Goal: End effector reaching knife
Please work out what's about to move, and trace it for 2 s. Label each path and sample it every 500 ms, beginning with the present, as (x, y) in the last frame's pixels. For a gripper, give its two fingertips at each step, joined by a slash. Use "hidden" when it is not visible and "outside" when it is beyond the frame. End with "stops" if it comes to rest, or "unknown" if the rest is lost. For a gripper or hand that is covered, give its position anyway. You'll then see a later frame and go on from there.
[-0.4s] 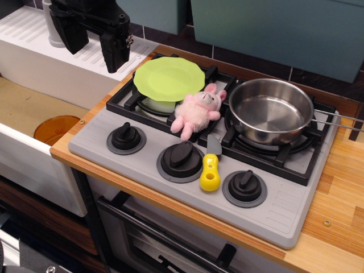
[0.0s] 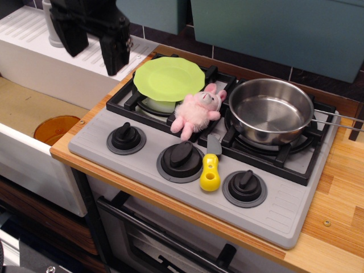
black robot gripper: (76, 55)/(113, 74) (93, 88)/(137, 109) (124, 114)/(175, 133) (153, 138)/(208, 155) (171, 154)/(224, 166)

